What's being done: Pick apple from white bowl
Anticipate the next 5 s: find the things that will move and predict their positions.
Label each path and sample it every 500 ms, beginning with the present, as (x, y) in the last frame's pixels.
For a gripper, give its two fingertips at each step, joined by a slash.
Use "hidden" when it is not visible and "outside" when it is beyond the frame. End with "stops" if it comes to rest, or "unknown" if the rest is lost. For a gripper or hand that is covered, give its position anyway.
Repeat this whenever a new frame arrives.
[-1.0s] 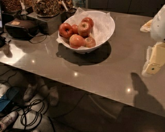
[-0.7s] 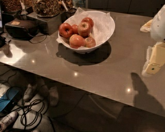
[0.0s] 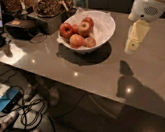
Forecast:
yellow-fingered robot gripper: (128, 53)/(130, 38) (119, 48)/(121, 34) (110, 43)/(113, 29) (105, 39)/(108, 26) (93, 34)/(97, 21) (92, 32)/(96, 20) (88, 31)/(94, 18) (82, 28)/(91, 17) (79, 26)/(90, 15) (79, 26)/(94, 15) (78, 26)/(94, 16)

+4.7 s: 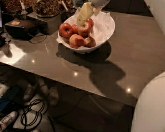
yellow-fingered robot gripper: (79, 25)/(95, 15) (77, 27)/(94, 16) (76, 28)/(93, 17) (75, 29)/(92, 18) (76, 31)/(91, 21) (77, 32)/(91, 23) (77, 33)/(91, 24) (78, 34)/(91, 26) (79, 35)/(90, 28) (79, 35)/(90, 28) (80, 34)/(92, 27)

